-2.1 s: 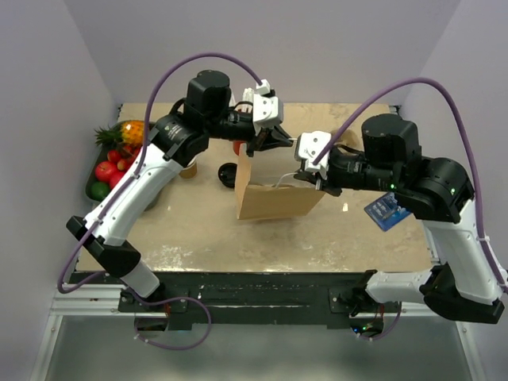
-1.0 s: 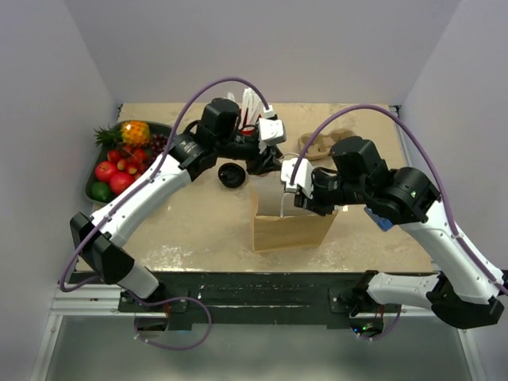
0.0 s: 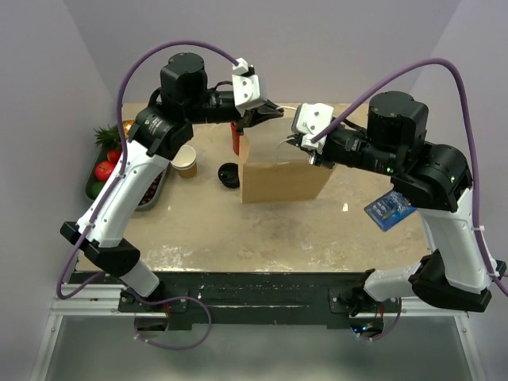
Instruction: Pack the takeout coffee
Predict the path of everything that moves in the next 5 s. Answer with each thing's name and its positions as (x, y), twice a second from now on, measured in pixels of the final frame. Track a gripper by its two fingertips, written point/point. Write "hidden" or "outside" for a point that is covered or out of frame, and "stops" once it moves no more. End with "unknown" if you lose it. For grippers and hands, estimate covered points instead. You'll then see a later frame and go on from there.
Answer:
brown paper bag: (284, 164) (266, 225) (266, 233) (266, 236) (262, 223) (259, 214) (259, 233) (250, 219) (245, 208) stops
cardboard cup carrier: hidden hidden hidden hidden hidden (253, 209) (253, 233) hidden hidden hidden hidden
robot's left gripper: (283, 112)/(283, 112) (259, 170)/(261, 192) (249, 142)/(254, 170) (231, 164)/(238, 188) (205, 143)/(218, 163) (205, 134)/(219, 154) (208, 134)/(222, 153) (211, 136)/(225, 154) (223, 149)/(232, 168) (210, 131)/(222, 150) (211, 145)/(220, 166)
robot's right gripper: (288, 138)/(288, 138) (302, 212)/(305, 179) (284, 196)/(289, 163) (270, 197)/(272, 176) (265, 192)/(265, 190) (267, 195)/(267, 194) (261, 203)/(261, 203) (249, 188)/(250, 169) (261, 135)/(271, 112) (278, 130)/(289, 115) (268, 137)/(276, 124)

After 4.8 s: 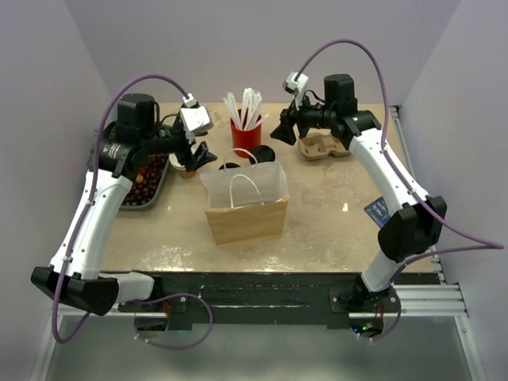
brown paper bag: (246, 204) (246, 204) (246, 204) (246, 204) (244, 204) (229, 200) (210, 193) (211, 197) stops
robot's left gripper: (208, 133)/(217, 156) (224, 152)/(229, 166) (212, 141)/(221, 158) (224, 159)/(229, 180) (226, 173)/(226, 174) (196, 189)/(196, 189) (175, 184)/(175, 184) (175, 178)/(176, 180) stops
robot's right gripper: (271, 135)/(280, 121) (268, 140)/(275, 126) (269, 143)/(276, 129) (269, 147)/(276, 134) (272, 151)/(278, 137) (263, 156)/(268, 140) (257, 147)/(265, 131) (257, 161)/(267, 144) (256, 163)/(264, 146) stops

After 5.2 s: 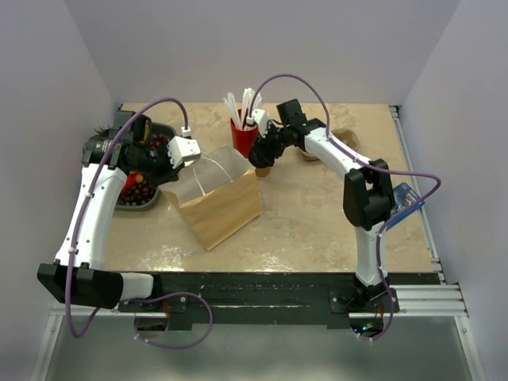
brown paper bag: (213, 198) (215, 195) (231, 187) (244, 182) (247, 185) (249, 187) (251, 200) (253, 201) (252, 205) (252, 209) (253, 213)
coffee cup with black lid: (262, 160) (268, 135) (278, 112) (279, 131) (269, 168) (263, 192) (262, 206) hidden hidden hidden hidden
cardboard cup carrier: hidden hidden (240, 200) (252, 192) (253, 194) (254, 197) (256, 207) (256, 208) hidden hidden hidden
robot's left gripper: (178, 176)/(179, 178) (192, 172)/(192, 172) (209, 160)/(209, 160) (222, 165)/(222, 165) (223, 169)/(223, 169) (223, 170)/(223, 170) (228, 187)/(228, 187) (227, 186)/(227, 186) (227, 189)/(227, 189) stops
robot's right gripper: (257, 162)/(265, 147) (268, 133)/(278, 117) (284, 115)/(296, 90) (278, 153)/(284, 122) (272, 180)/(273, 150) (269, 210)/(264, 181) (270, 216)/(264, 188) (262, 206)/(257, 179) (256, 206)/(250, 180) (256, 214)/(245, 190) (266, 225)/(253, 202)

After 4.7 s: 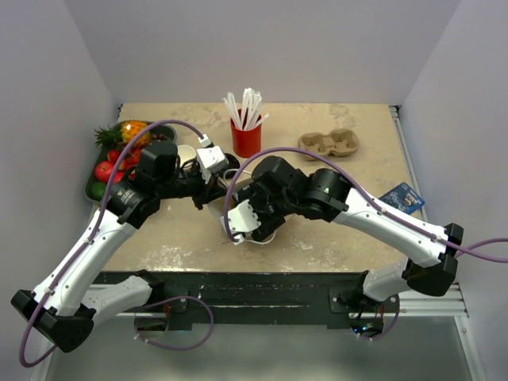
brown paper bag: (252, 210) (252, 216) (254, 221) (258, 223) (264, 224) (266, 224) (262, 222) (261, 217) stops
robot's left gripper: (229, 191)/(229, 191) (226, 195)/(226, 195) (231, 198)/(231, 198) (234, 200)/(234, 200) (236, 200)/(236, 200) (238, 197)/(238, 197) (234, 195)/(234, 195) (231, 190)/(231, 190) (230, 194)/(230, 194) (227, 192)/(227, 192) (222, 195)/(222, 195)
robot's right gripper: (258, 218)/(246, 195) (271, 226)/(260, 204) (268, 222)/(260, 200) (278, 231)/(271, 208) (271, 231)/(267, 208) (270, 232)/(267, 209) (269, 231)/(266, 209) (263, 225)/(264, 203) (267, 223)/(270, 201) (264, 221)/(267, 200) (263, 220)/(266, 199)

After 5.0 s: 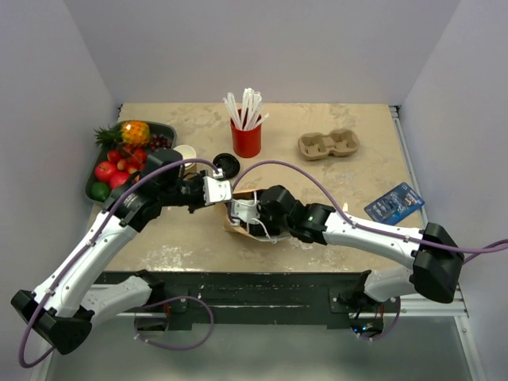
brown paper bag: (264, 215) (263, 214) (262, 213) (262, 212) (263, 209) (265, 206) (265, 204) (264, 203) (265, 202) (267, 204) (270, 206)
robot's left gripper: (222, 194)/(222, 194) (228, 189)/(228, 189) (229, 163)/(234, 183) (216, 195)/(215, 218) (236, 218)/(232, 232) (239, 214)/(237, 228) (238, 208)/(238, 220) (237, 204)/(237, 217) (239, 203)/(239, 214) (237, 208)/(238, 222) (246, 235)/(246, 236)
robot's right gripper: (264, 220)/(266, 199) (264, 221)/(266, 199) (268, 222)/(269, 200) (271, 223)/(272, 201) (270, 223)/(272, 201) (272, 223)/(275, 201) stops

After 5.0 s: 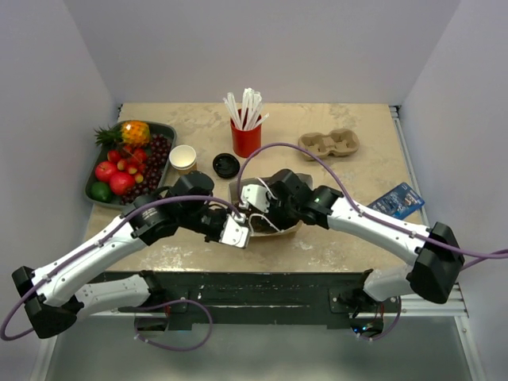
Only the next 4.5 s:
brown paper bag: (270, 206) (269, 227) (268, 233) (269, 233) (268, 231) (268, 228) (267, 225) stops
robot's left gripper: (246, 235)/(246, 236) (247, 251)/(247, 251) (246, 258)/(246, 258) (246, 256)/(246, 256) (246, 255)/(246, 255) (246, 254)/(246, 254) (245, 252)/(245, 252) stops
robot's right gripper: (273, 222)/(277, 200) (277, 233)/(277, 210) (277, 237)/(276, 215) (279, 237)/(278, 214) (278, 246)/(275, 220) (279, 239)/(277, 216) (279, 234)/(277, 211) (278, 231)/(276, 209) (281, 226)/(280, 204) (280, 226)/(278, 204)

